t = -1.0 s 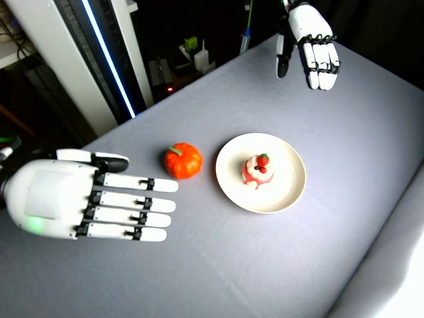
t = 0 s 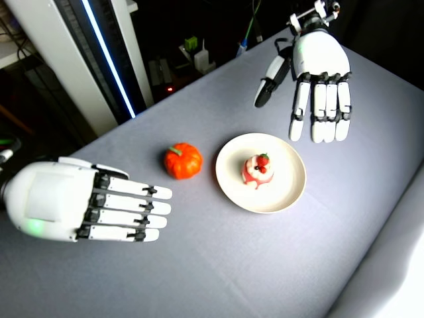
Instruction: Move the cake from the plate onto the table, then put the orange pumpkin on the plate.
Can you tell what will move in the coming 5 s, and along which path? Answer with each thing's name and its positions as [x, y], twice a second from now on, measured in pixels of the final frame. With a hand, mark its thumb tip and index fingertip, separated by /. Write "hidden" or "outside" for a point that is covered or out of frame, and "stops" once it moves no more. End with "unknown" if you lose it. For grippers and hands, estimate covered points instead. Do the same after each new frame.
small strawberry cake: [258, 172] [258, 172] [258, 172] [258, 171] [257, 162] [272, 136] [287, 110] [282, 115] stops
left robot hand: [127, 177]/[170, 194] [127, 182]/[175, 195] [127, 186]/[179, 195] [125, 186]/[178, 193] [125, 185]/[178, 192] [125, 184]/[178, 189] [125, 182]/[177, 187] [123, 178]/[175, 184] [150, 143]/[191, 140] [158, 145]/[194, 144] [167, 147]/[196, 148]
right robot hand: [258, 105]/[294, 139] [251, 125]/[280, 163] [244, 145]/[266, 187] [248, 150]/[263, 185] [248, 151]/[261, 176] [262, 129]/[277, 150] [276, 106]/[292, 123] [266, 101]/[297, 130] [262, 78]/[307, 91] [262, 75]/[309, 86] [263, 72]/[311, 82]

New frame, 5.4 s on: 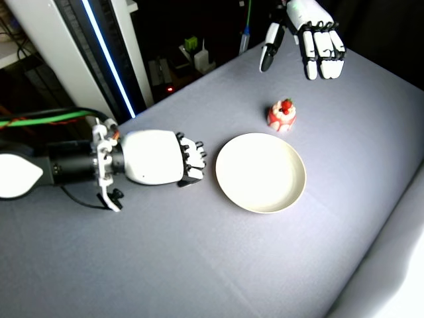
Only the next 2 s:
orange pumpkin: hidden [186, 157] [199, 156] hidden hidden
left robot hand: [174, 148]/[197, 152] [176, 148]/[204, 151] [201, 145]/[228, 146] [250, 147]/[279, 147] [257, 148]/[295, 150]

